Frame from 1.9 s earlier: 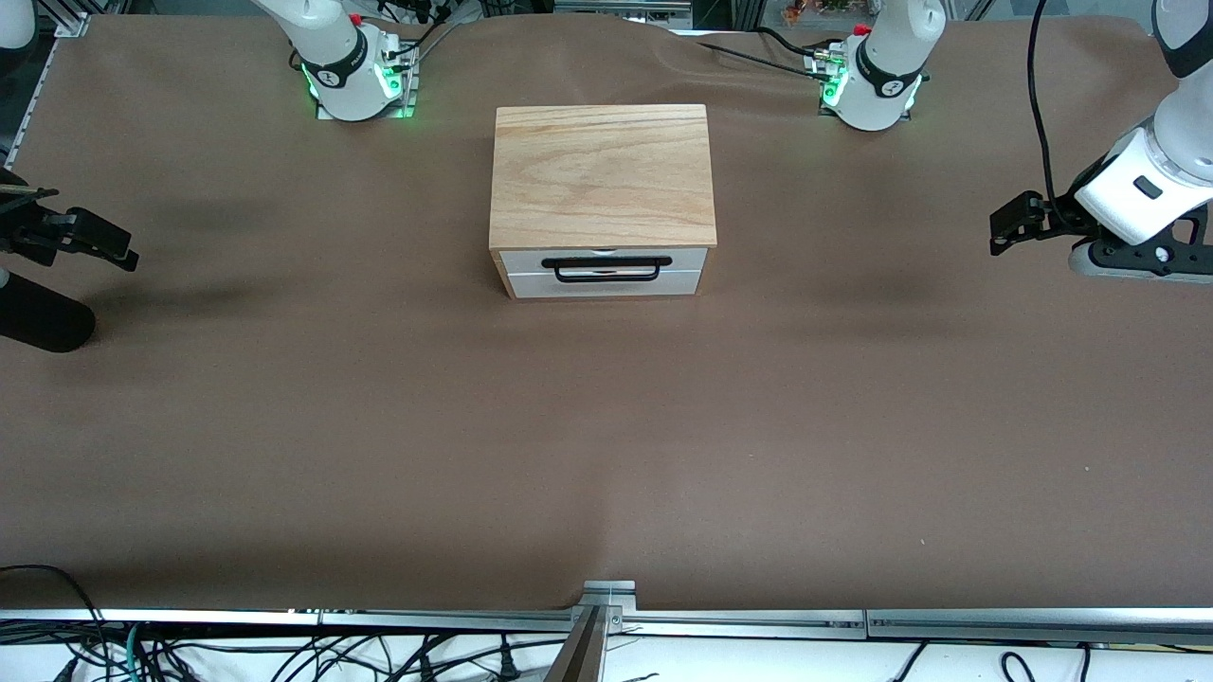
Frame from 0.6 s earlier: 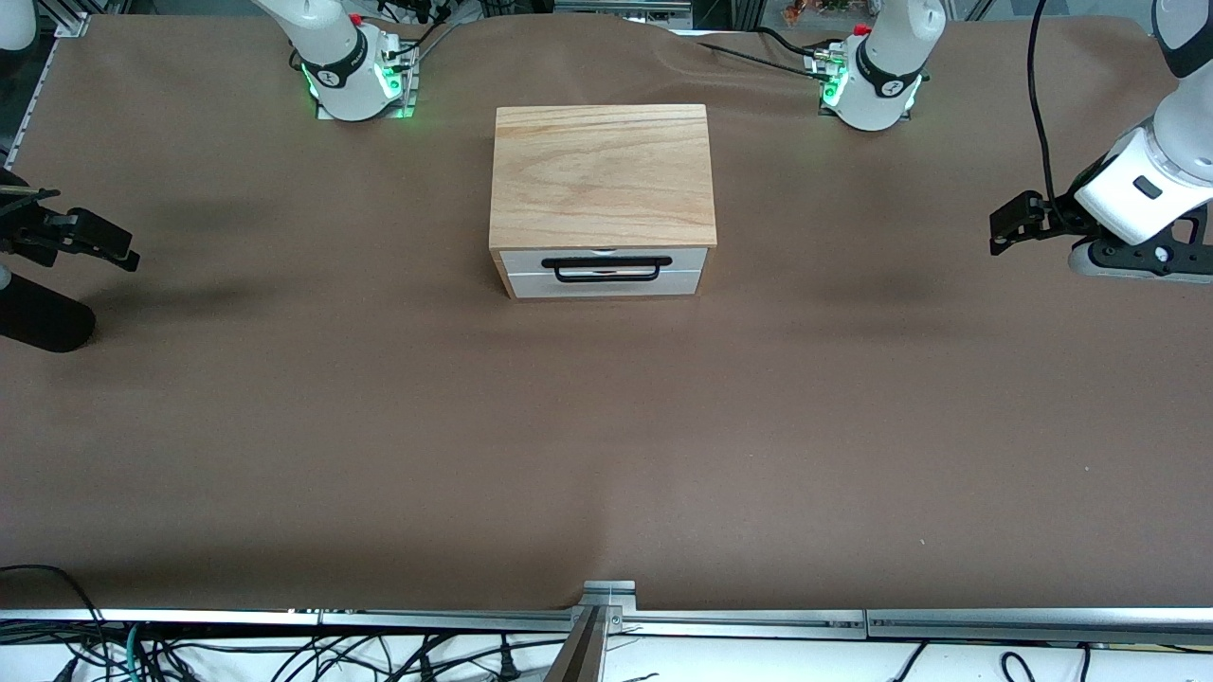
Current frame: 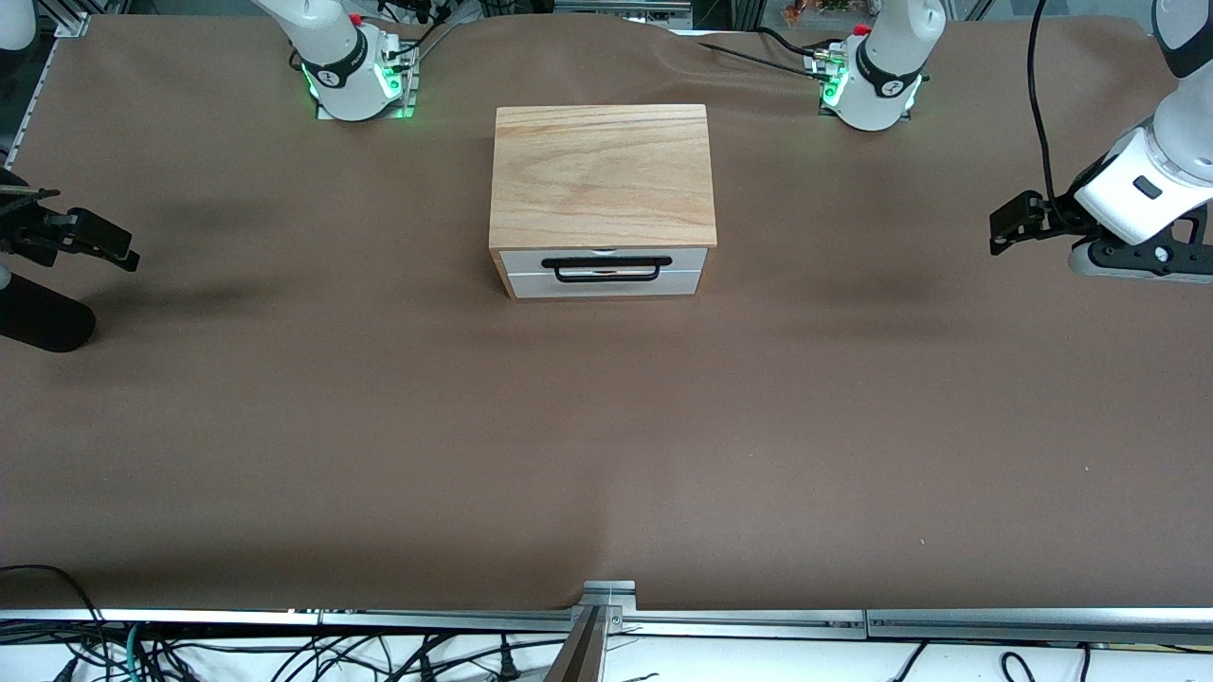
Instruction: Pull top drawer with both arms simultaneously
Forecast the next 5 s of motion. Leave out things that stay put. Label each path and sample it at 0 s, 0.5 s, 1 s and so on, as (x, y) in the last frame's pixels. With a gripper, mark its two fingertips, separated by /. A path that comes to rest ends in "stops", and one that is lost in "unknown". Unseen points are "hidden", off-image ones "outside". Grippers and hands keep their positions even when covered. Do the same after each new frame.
robot's left gripper: (994, 247)/(1070, 253) (994, 247)/(1070, 252) (984, 249)/(1058, 255) (940, 300)/(1005, 306) (865, 312)/(918, 318) (762, 306)/(797, 312) (689, 303)/(706, 319) (631, 278)/(642, 301) (628, 265)/(635, 294) (639, 268)/(641, 294) (641, 265)/(643, 285)
robot's right gripper: (57, 260)/(132, 265) (57, 260)/(132, 265) (74, 269)/(147, 273) (112, 266)/(183, 267) (214, 290)/(265, 287) (312, 335)/(341, 332) (409, 351)/(424, 342) (490, 347)/(496, 331) (543, 328)/(546, 305) (571, 310)/(575, 285) (570, 291)/(570, 263)

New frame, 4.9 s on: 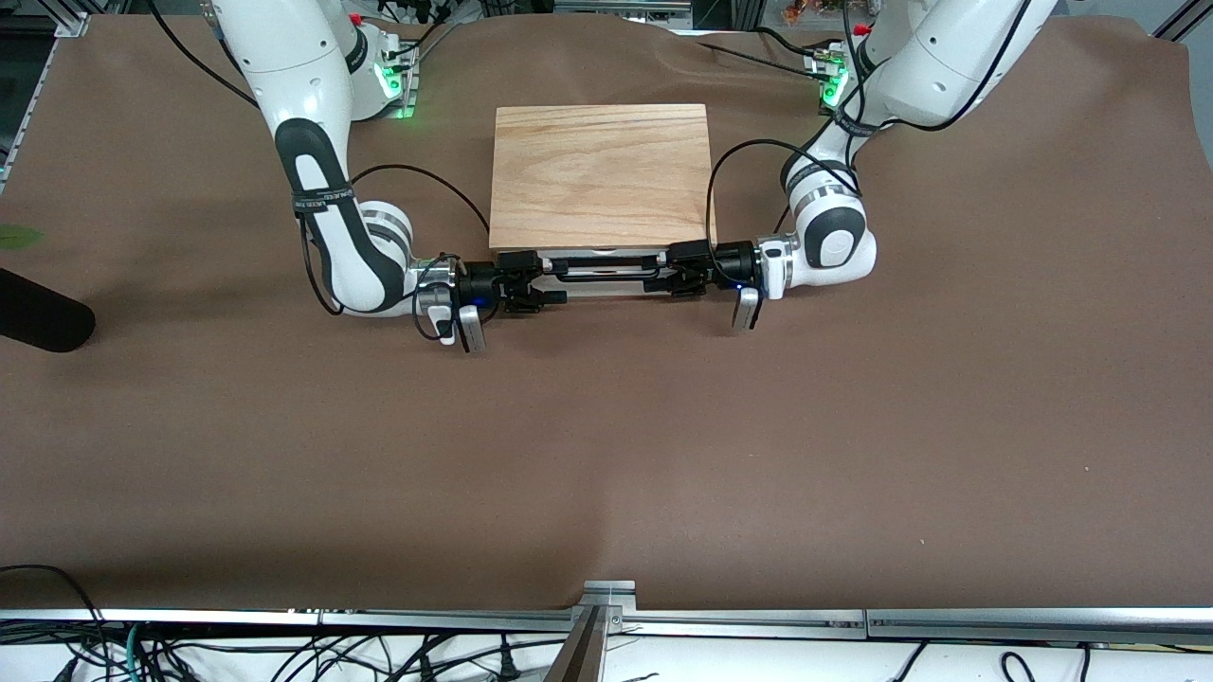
robot's right gripper: (570, 294)/(571, 267) (572, 286)/(572, 266) (576, 278)/(576, 271) (576, 278)/(576, 271) (571, 299)/(571, 292) (574, 303)/(574, 296) (576, 296)/(576, 289) (575, 289)/(575, 281) (574, 287)/(574, 278) (577, 278)/(577, 268) (578, 273)/(577, 269)

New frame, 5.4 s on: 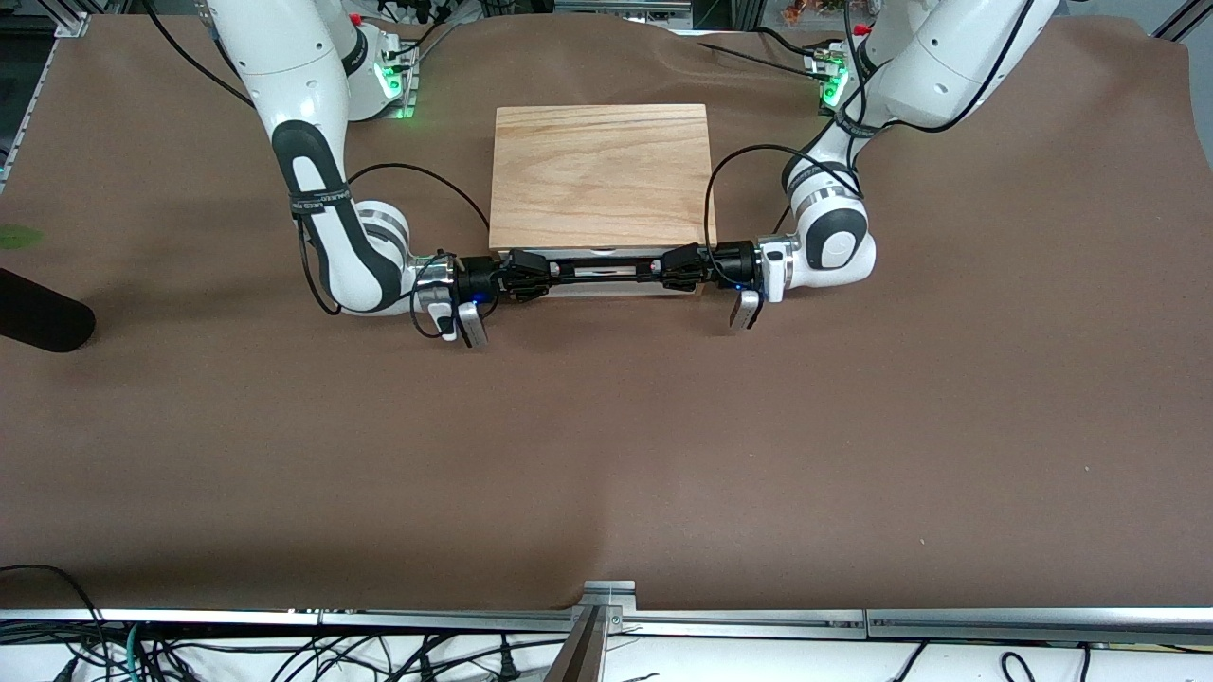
white-fronted wooden drawer with black handle: (603, 205) (603, 214) (603, 237) (605, 258) (605, 278) stops
robot's left gripper: (636, 271)/(636, 275) (637, 281)/(637, 285) (638, 304)/(638, 307) (639, 323)/(639, 326) (640, 349)/(640, 350) (641, 354)/(641, 356) (651, 358)/(652, 359) (665, 359)/(666, 359) (742, 360)/(753, 365) (842, 302)/(876, 315) (945, 230)/(1002, 246)
robot's right gripper: (578, 274)/(577, 269) (579, 285)/(579, 280) (579, 308)/(579, 304) (580, 328)/(580, 324) (580, 354)/(580, 350) (582, 360)/(582, 356) (556, 397)/(556, 389) (500, 419)/(510, 402) (378, 412)/(413, 397) (284, 401)/(343, 392) (166, 343)/(235, 340)

